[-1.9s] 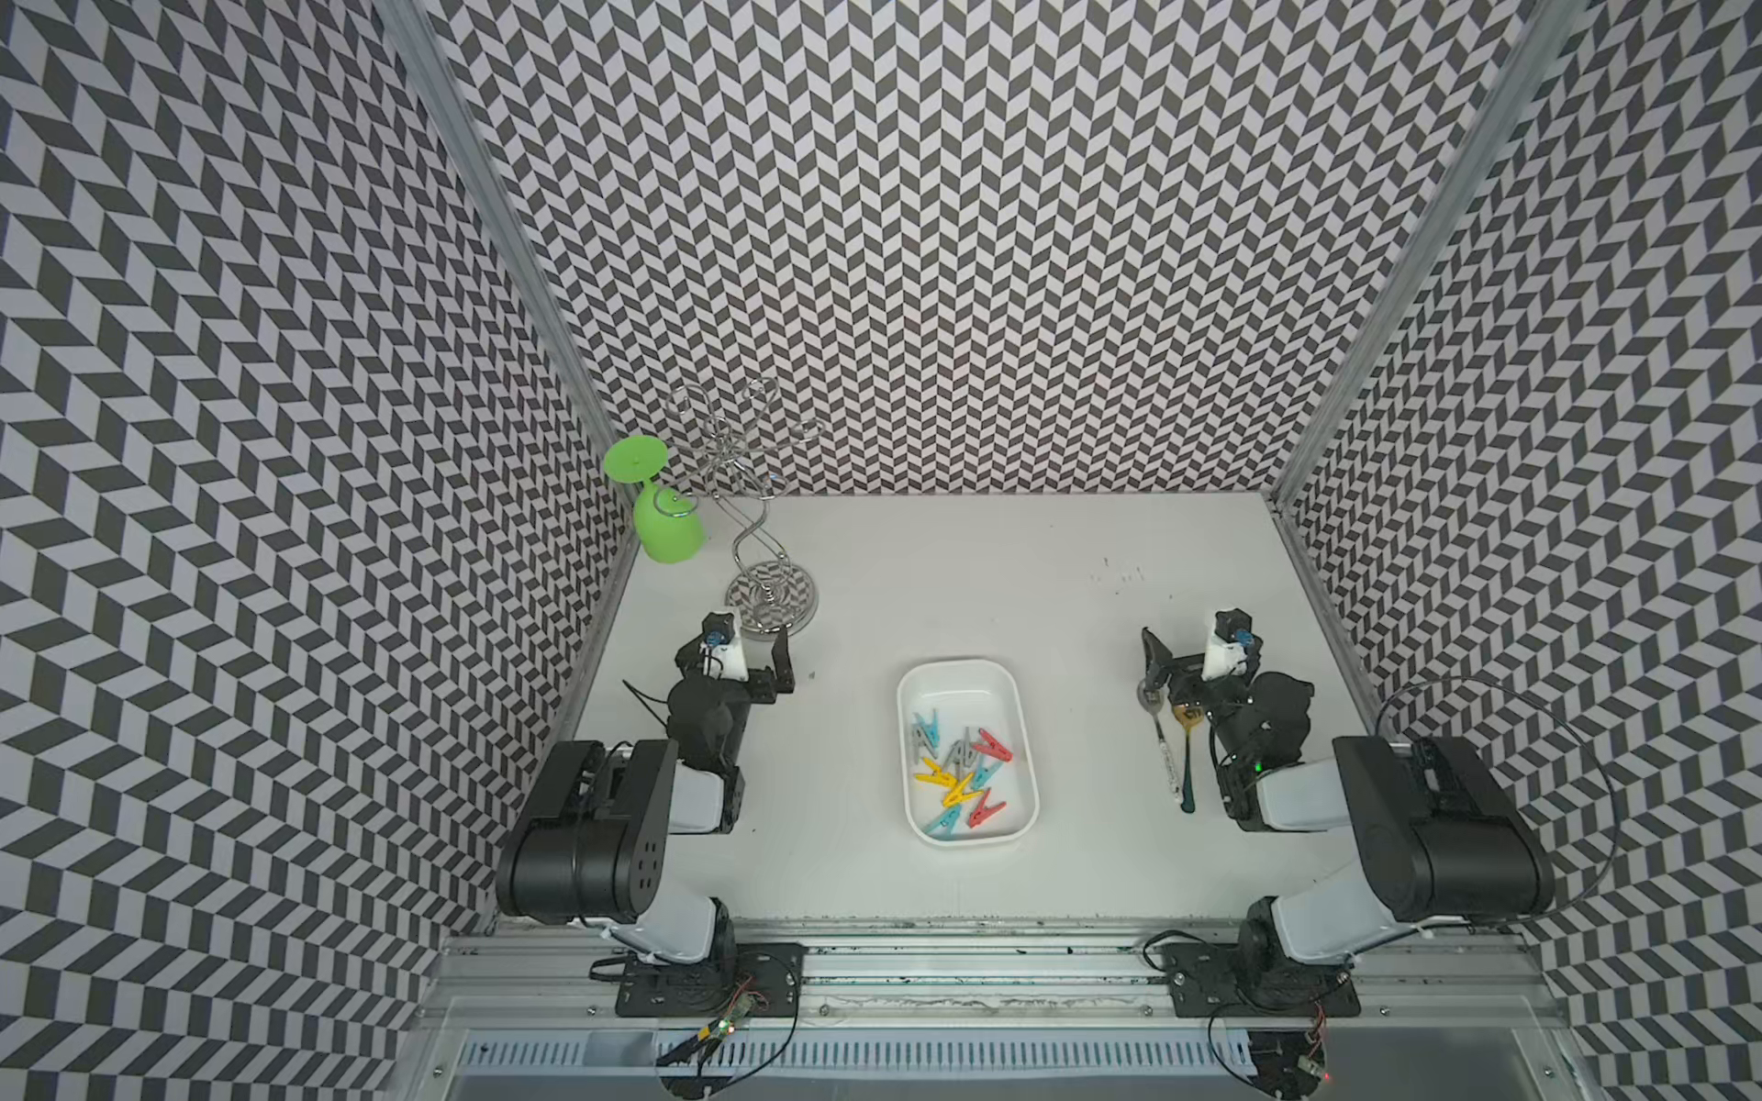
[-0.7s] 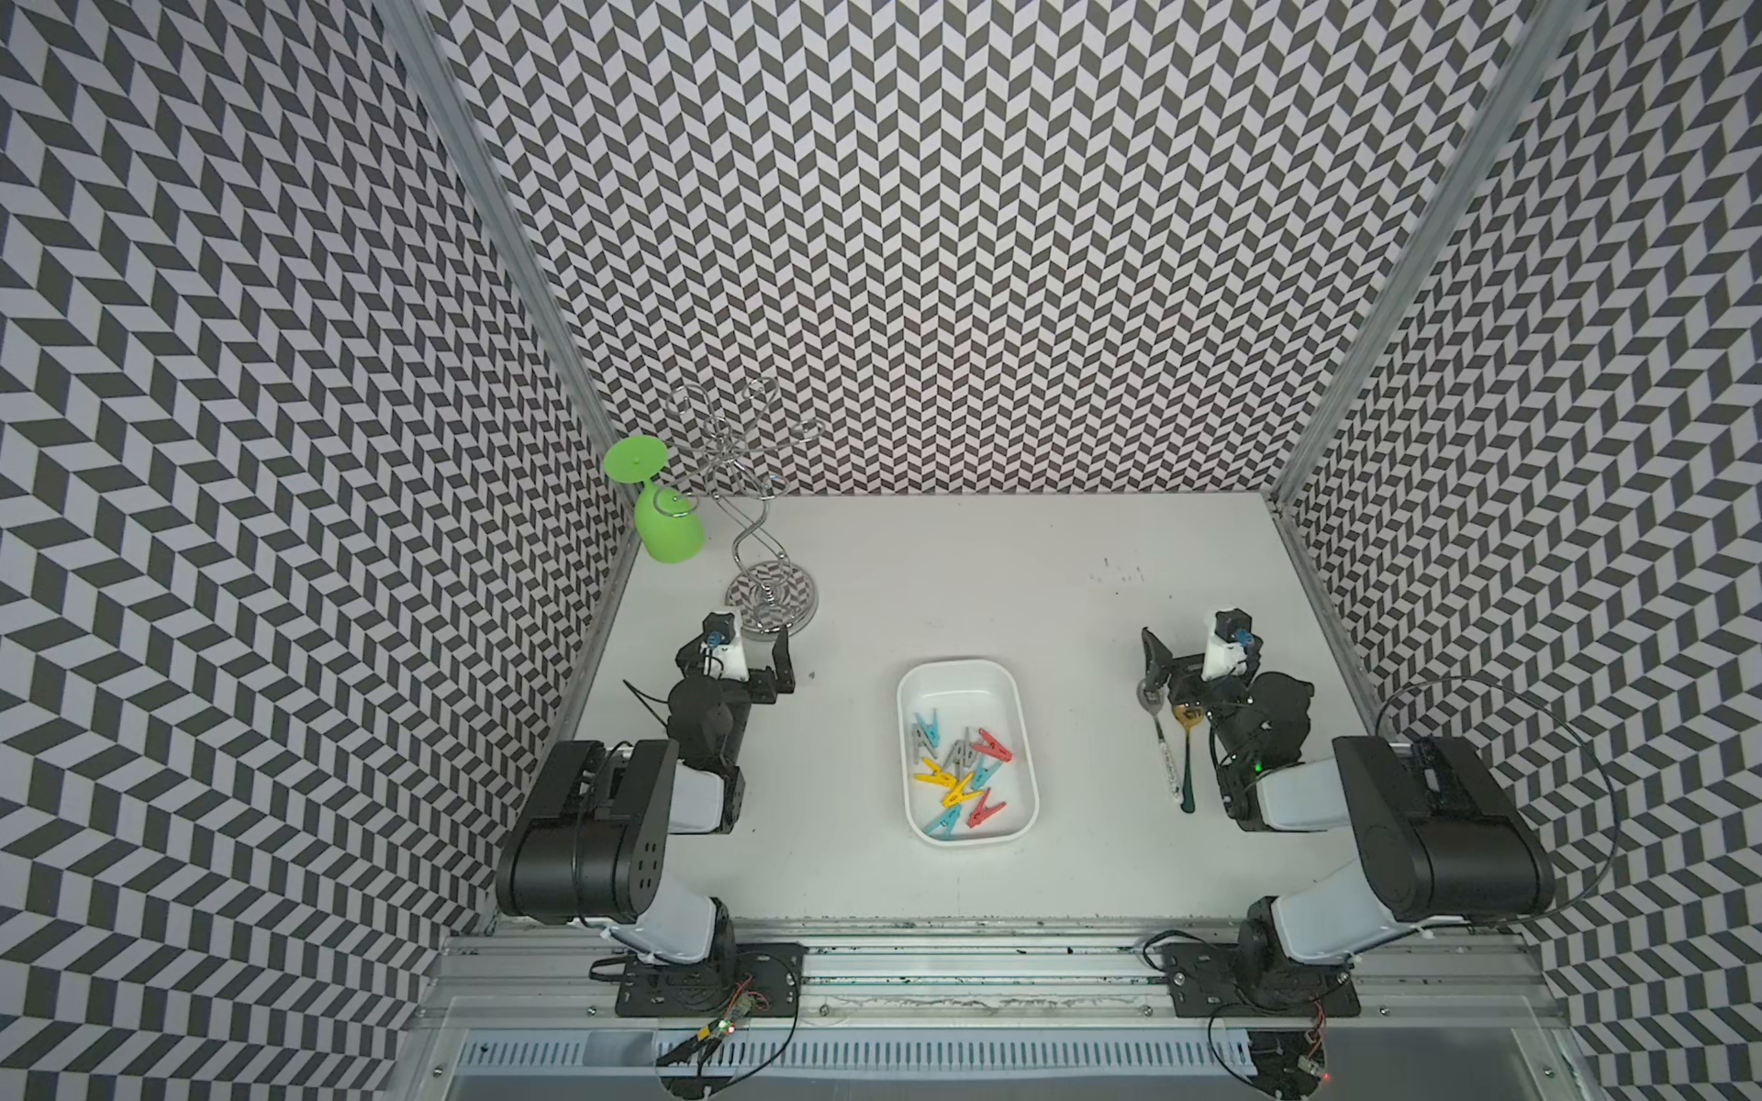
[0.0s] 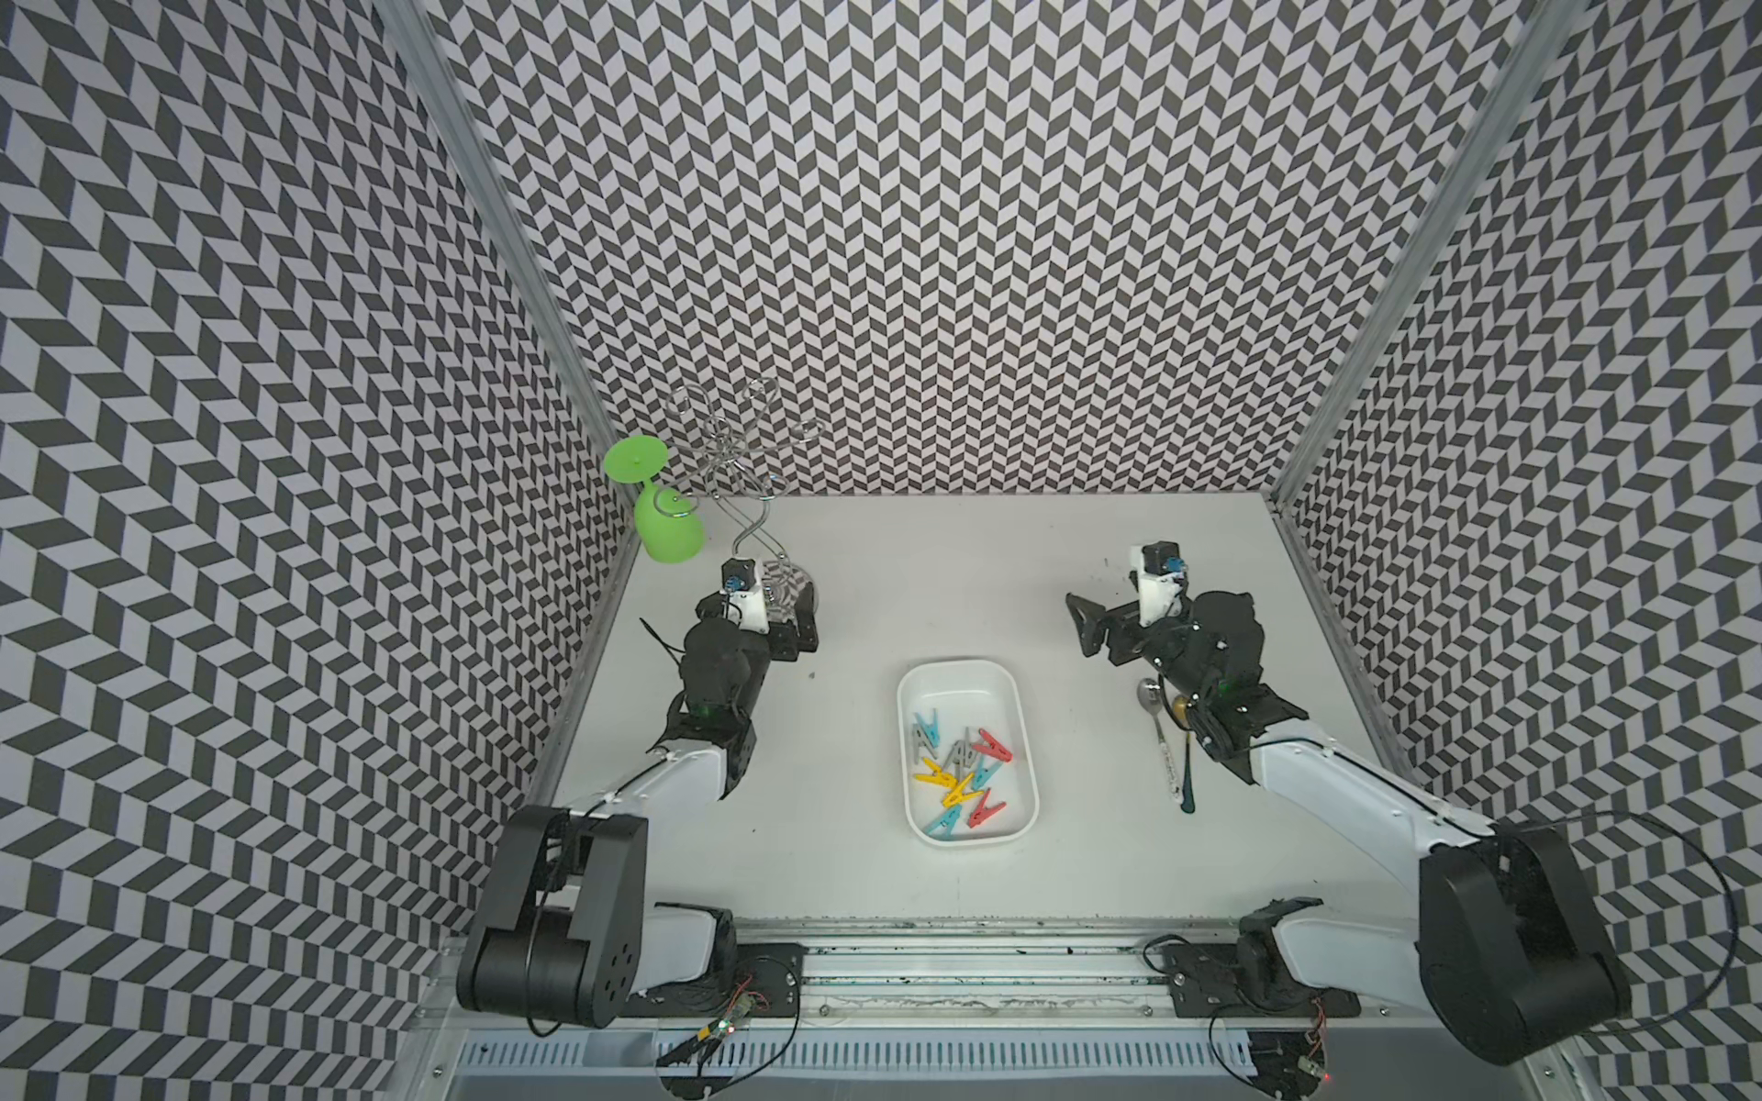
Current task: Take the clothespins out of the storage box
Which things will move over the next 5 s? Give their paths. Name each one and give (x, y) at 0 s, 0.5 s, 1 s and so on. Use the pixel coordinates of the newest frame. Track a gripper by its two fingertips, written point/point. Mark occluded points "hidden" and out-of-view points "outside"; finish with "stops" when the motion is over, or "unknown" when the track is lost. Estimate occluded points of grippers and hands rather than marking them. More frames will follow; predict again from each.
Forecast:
white storage box: (966, 751) (966, 751) (962, 751) (940, 755) (906, 760) stops
red clothespin: (994, 746) (994, 746) (988, 746) (969, 753) (942, 765) hidden hidden hidden hidden (1068, 710) (1061, 708)
teal clothespin: (928, 729) (928, 729) (924, 729) (911, 728) (892, 727) (901, 727) stops
gray clothespin: (922, 743) (922, 743) (918, 743) (902, 741) (878, 738) (885, 738) stops
gray clothespin: (955, 754) (955, 754) (951, 754) (933, 755) (906, 757) hidden hidden hidden (922, 754) stops
gray clothespin: (969, 751) (969, 751) (965, 751) (947, 755) (920, 760) hidden hidden hidden (939, 760) stops
yellow clothespin: (933, 773) (933, 773) (929, 773) (908, 773) (876, 773) stops
yellow clothespin: (958, 793) (958, 793) (952, 793) (927, 794) (889, 795) stops
teal clothespin: (980, 779) (980, 779) (974, 781) (952, 784) (920, 787) stops
teal clothespin: (944, 820) (944, 820) (938, 820) (910, 819) (867, 817) stops
red clothespin: (983, 812) (983, 812) (977, 812) (950, 815) (908, 820) stops
robot's left gripper: (739, 582)/(808, 586) (765, 577)/(831, 579) (784, 586)/(845, 585) (786, 606)/(841, 594) (814, 603)/(869, 596) (825, 603)/(884, 601) (804, 606)/(867, 601) stops
robot's right gripper: (1068, 598)/(1128, 578) (991, 704)/(1047, 675) (976, 776)/(1025, 758) (970, 791)/(993, 783) (958, 780)/(973, 773) (930, 762)/(946, 746) (932, 771)/(943, 758) (932, 761)/(934, 759) (1006, 650)/(1009, 650) (1064, 691)/(1066, 691) (1044, 675)/(1059, 673)

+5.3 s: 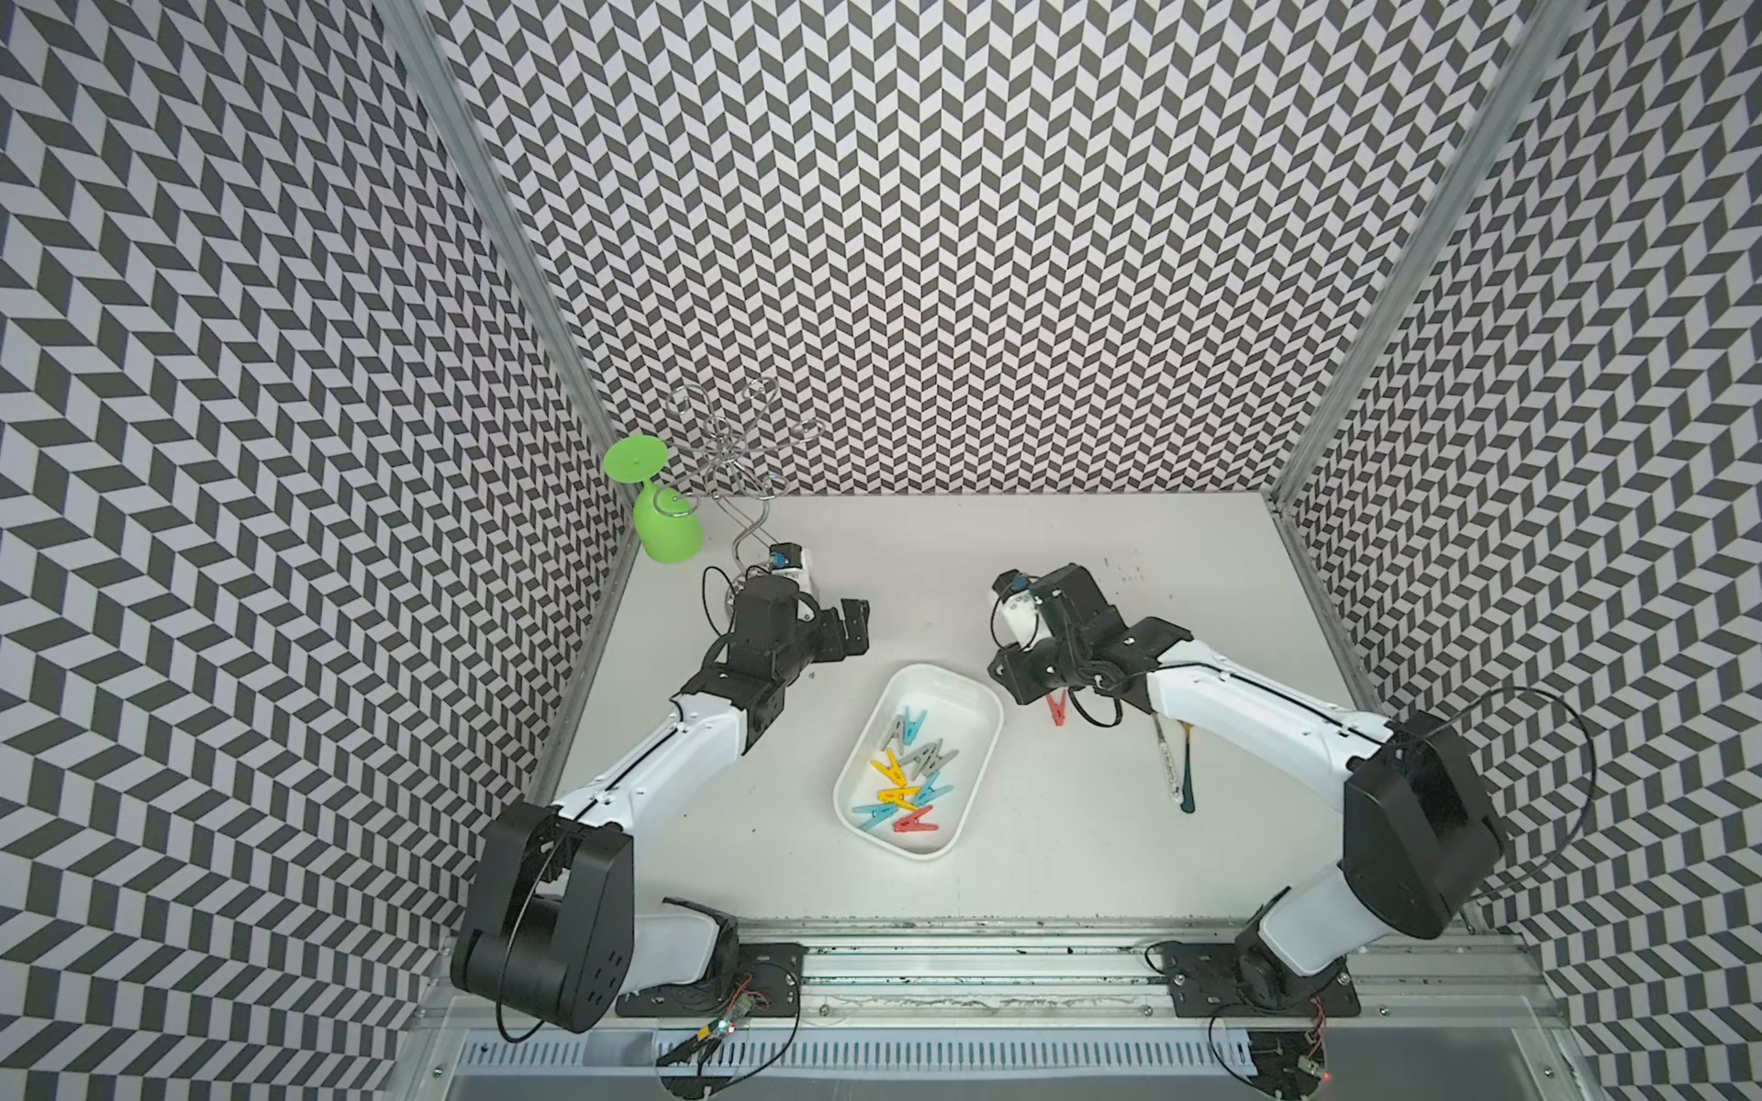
robot's left gripper: (805, 612)/(868, 606) (808, 611)/(870, 606) (810, 611)/(872, 607) (834, 611)/(883, 609) (934, 642)/(972, 652) (948, 702)/(971, 710) (931, 703)/(954, 711) (928, 712)/(945, 718) (940, 709)/(943, 710) (991, 617)/(994, 618) (1003, 628)/(1006, 628)
robot's right gripper: (990, 672)/(1005, 665) (928, 706)/(946, 701) (892, 719)/(952, 723) (918, 669)/(984, 666) (971, 657)/(1041, 643) (1048, 655)/(1096, 648) (1055, 665)/(1097, 660) (1058, 665)/(1096, 660) stops

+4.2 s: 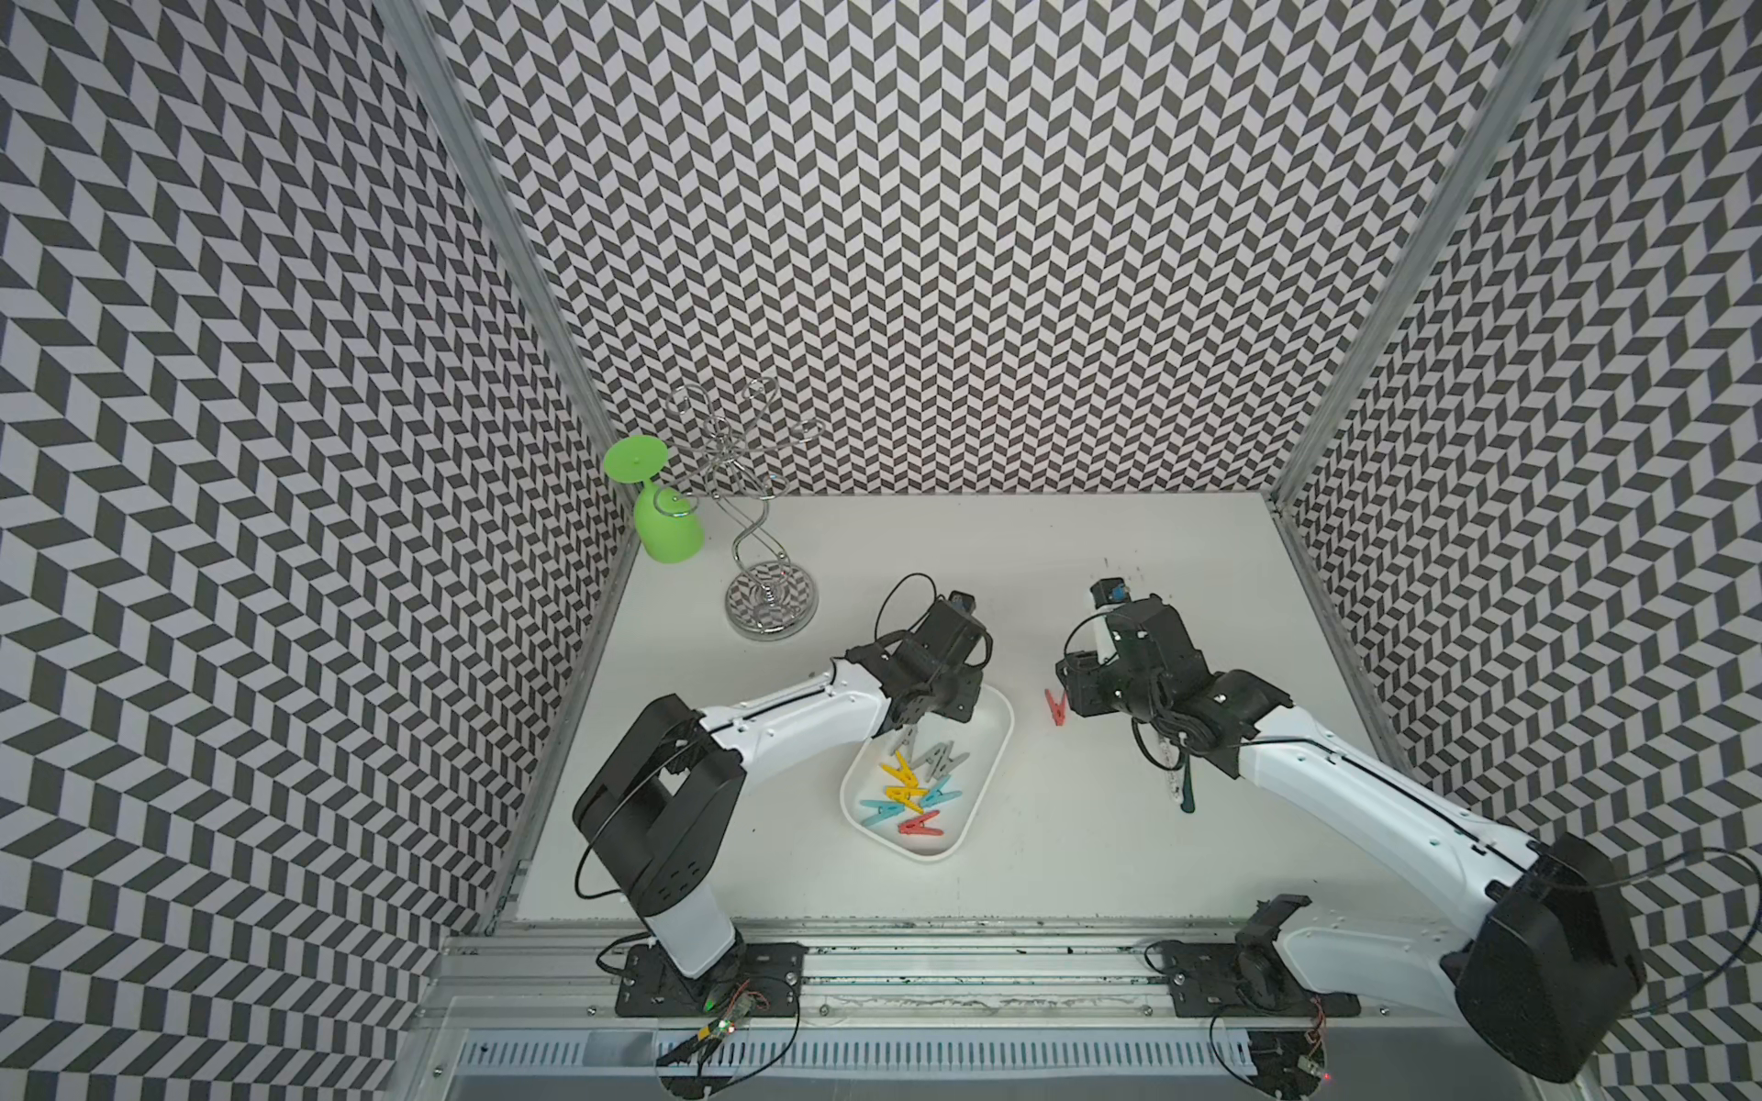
robot's left gripper: (955, 680)/(958, 681) (1008, 613)/(1011, 614) (1000, 624)/(1003, 625) (994, 626)/(1011, 631) (947, 651)/(967, 657) (922, 709)/(941, 714) (911, 730)/(925, 732) (910, 744)/(920, 745) (913, 746)/(918, 747) (921, 718)/(924, 719) (974, 622)/(977, 622)
robot's right gripper: (1060, 667)/(1093, 663) (1060, 681)/(1092, 676) (1057, 681)/(1094, 675) (1044, 691)/(1082, 680) (1006, 735)/(1036, 716) (999, 747)/(1027, 727) stops

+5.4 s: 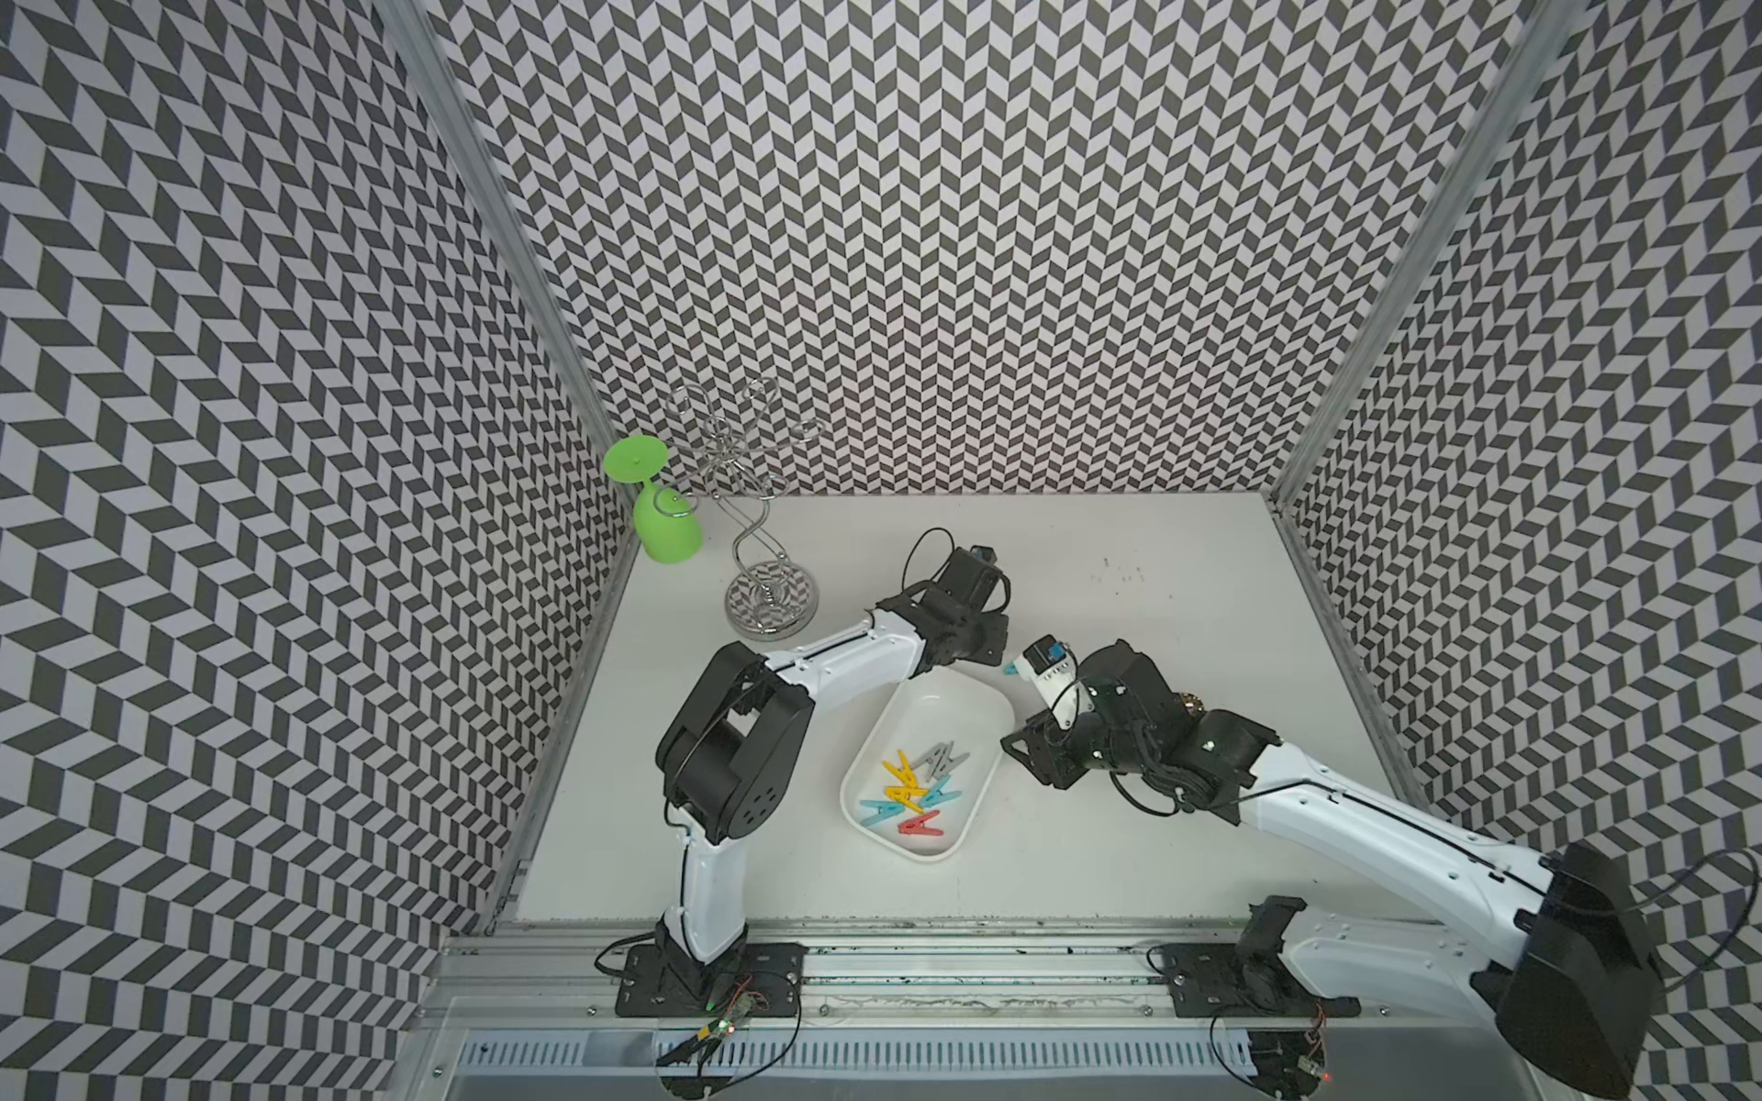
robot's left gripper: (990, 634)/(992, 634) (987, 643)/(992, 644) (980, 647)/(994, 650) (951, 665)/(968, 670) (921, 727)/(937, 733) (912, 751)/(925, 756) (918, 752)/(928, 756) (919, 751)/(931, 756) (923, 752)/(934, 756) (923, 756)/(926, 757) (926, 734)/(928, 735)

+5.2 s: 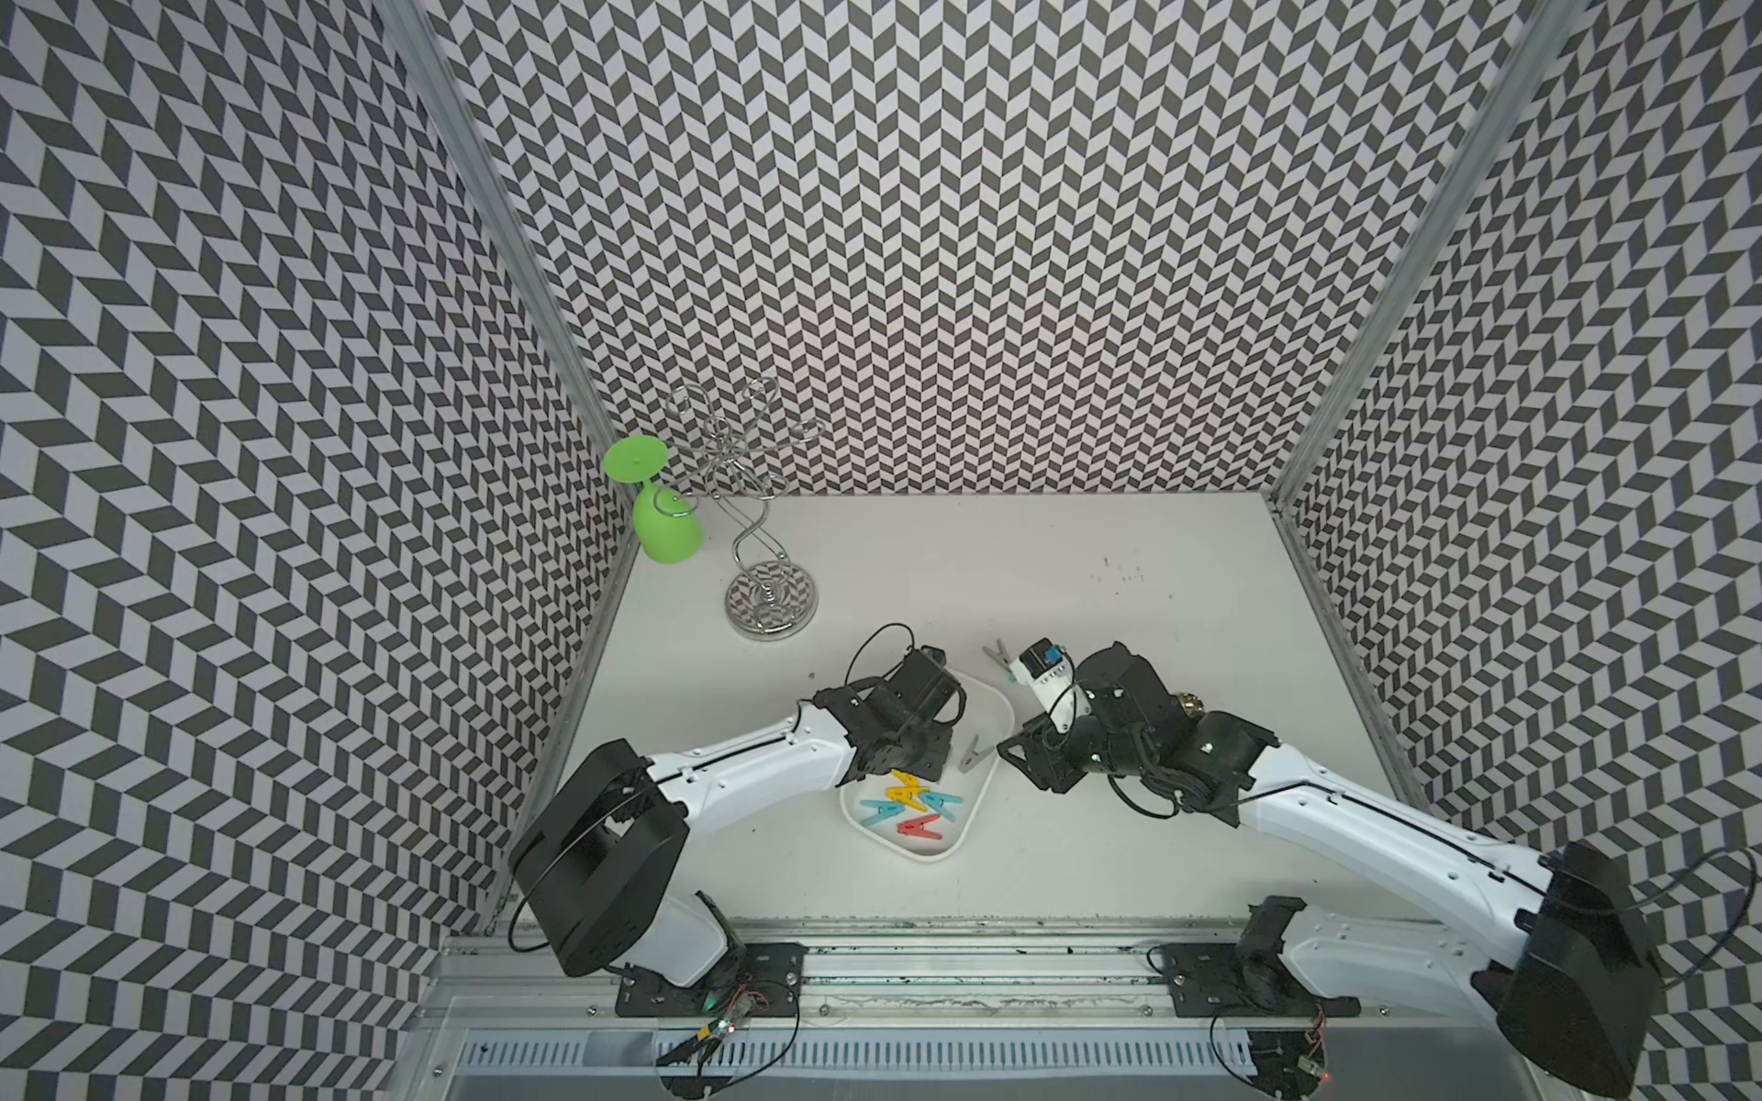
robot's left gripper: (918, 742)/(934, 747) (918, 766)/(932, 772) (927, 763)/(930, 764) (956, 687)/(959, 688) (958, 629)/(961, 630) (970, 636)/(973, 636) (961, 641)/(976, 645) (946, 601)/(968, 606) (900, 644)/(925, 649) (849, 656)/(877, 660) (861, 653)/(887, 657)
robot's right gripper: (999, 751)/(1025, 732) (999, 751)/(1025, 731) (999, 751)/(1025, 731) (999, 751)/(1025, 731) (999, 751)/(1025, 731) (999, 751)/(1025, 731) (999, 751)/(1025, 731) (963, 797)/(983, 774) (923, 808)/(941, 783) (877, 783)/(892, 767) (875, 768)/(887, 757)

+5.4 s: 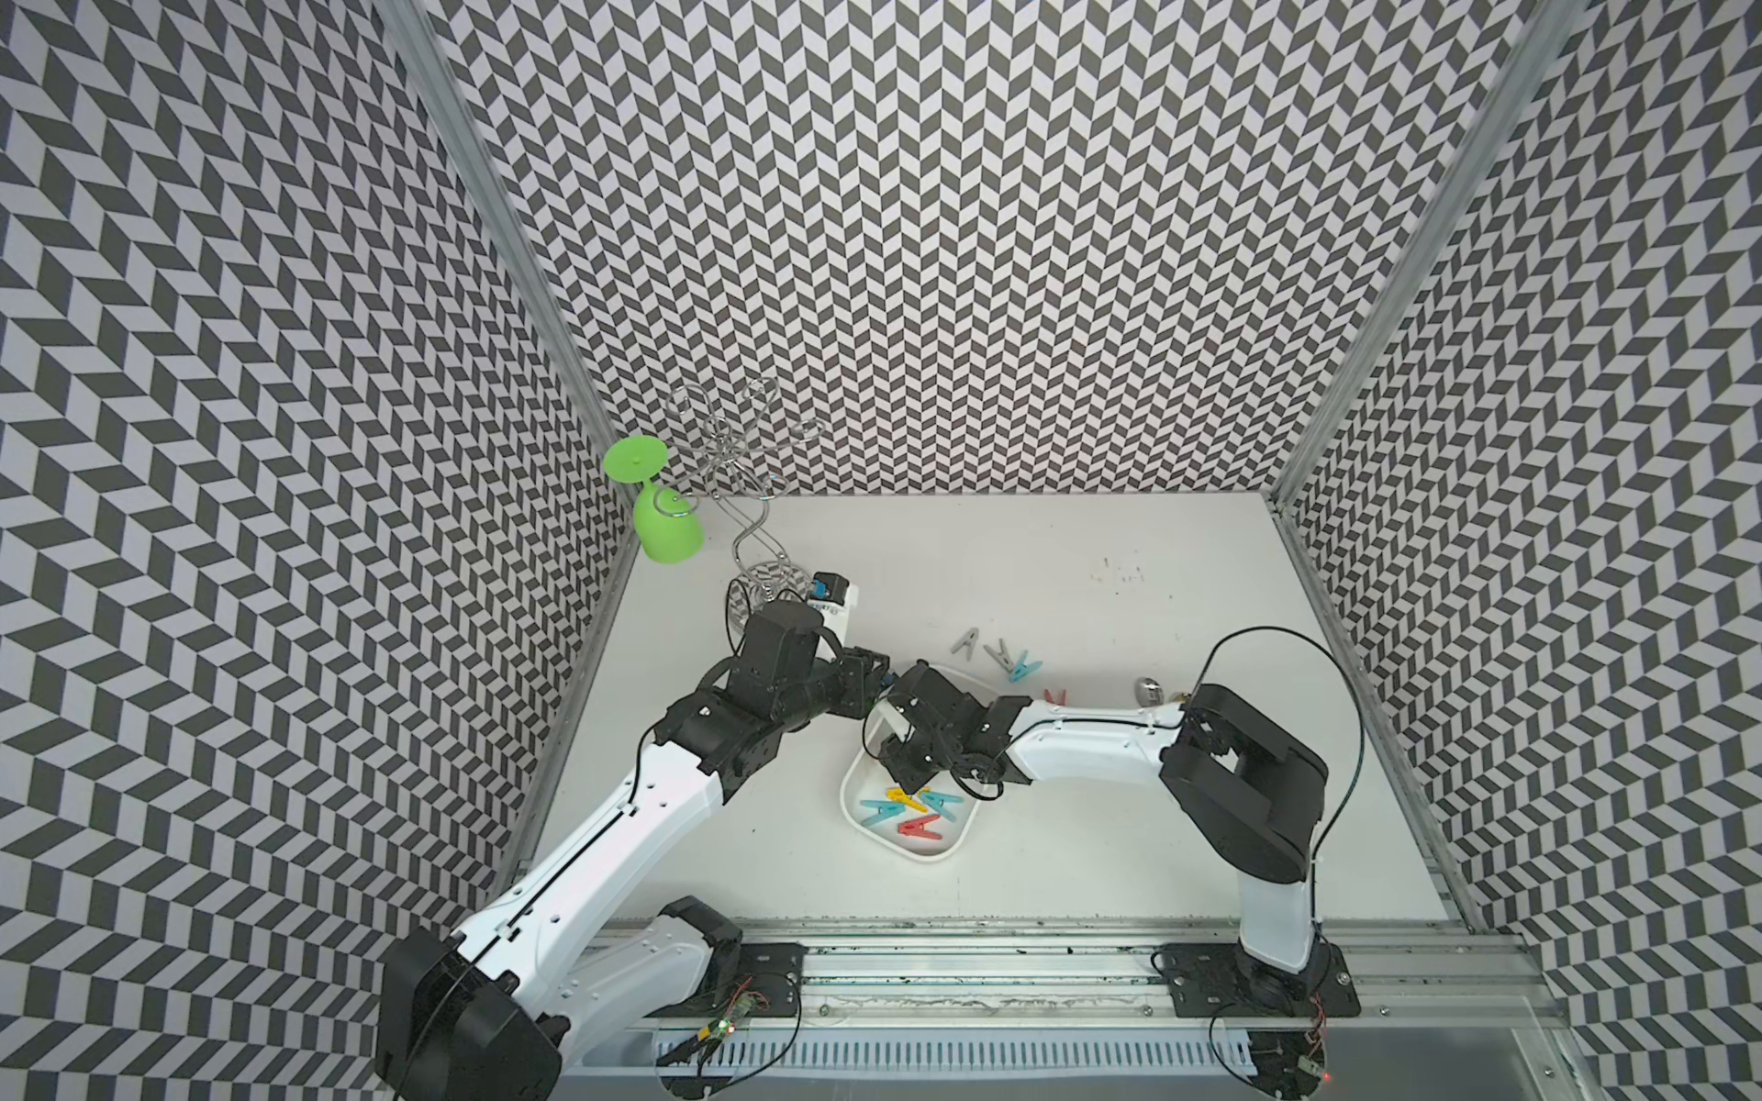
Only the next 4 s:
yellow clothespin: (898, 779) (898, 776) (900, 776) (900, 776) (929, 702) hidden (1041, 721) (1041, 721) hidden
robot's right gripper: (881, 759)/(894, 749) (886, 753)/(900, 743) (894, 747)/(907, 738) (899, 748)/(902, 746) (933, 690)/(936, 688) (1031, 677)/(1033, 676) (1033, 698)/(1043, 698) (978, 680)/(993, 671) (920, 771)/(932, 752)

